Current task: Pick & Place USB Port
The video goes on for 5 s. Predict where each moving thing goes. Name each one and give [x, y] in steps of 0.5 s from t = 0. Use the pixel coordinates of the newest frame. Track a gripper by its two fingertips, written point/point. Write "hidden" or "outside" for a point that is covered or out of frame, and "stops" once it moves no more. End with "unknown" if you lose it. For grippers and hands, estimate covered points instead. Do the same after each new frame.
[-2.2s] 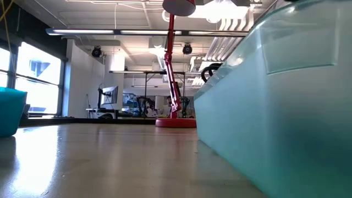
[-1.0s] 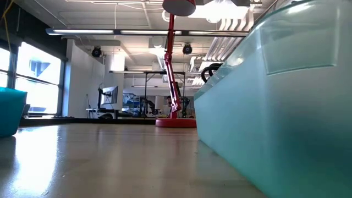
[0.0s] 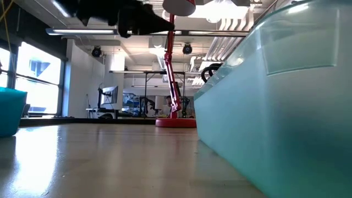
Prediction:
robot's left gripper: [175, 27]/[175, 27] [154, 52]/[154, 52] [119, 68]/[119, 68] [86, 87]/[86, 87] [78, 97]/[78, 97] [78, 98]/[78, 98] [77, 99]/[77, 99] [69, 93]/[69, 93] [64, 73]/[64, 73] [66, 51]/[66, 51] [66, 43]/[66, 43]
robot's right gripper: outside [312, 6]/[312, 6] [301, 34]/[301, 34] [293, 40]/[293, 40] [285, 54]/[285, 54] [279, 67]/[279, 67] [276, 71]/[276, 71] [274, 71]/[274, 71] stops

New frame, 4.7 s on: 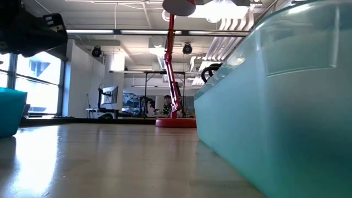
robot's left gripper: [64, 43]/[64, 43] [70, 43]/[70, 43] [83, 43]/[83, 43] [89, 44]/[89, 44] [88, 49]/[88, 49] [91, 50]/[91, 50] [89, 49]/[89, 49] stops

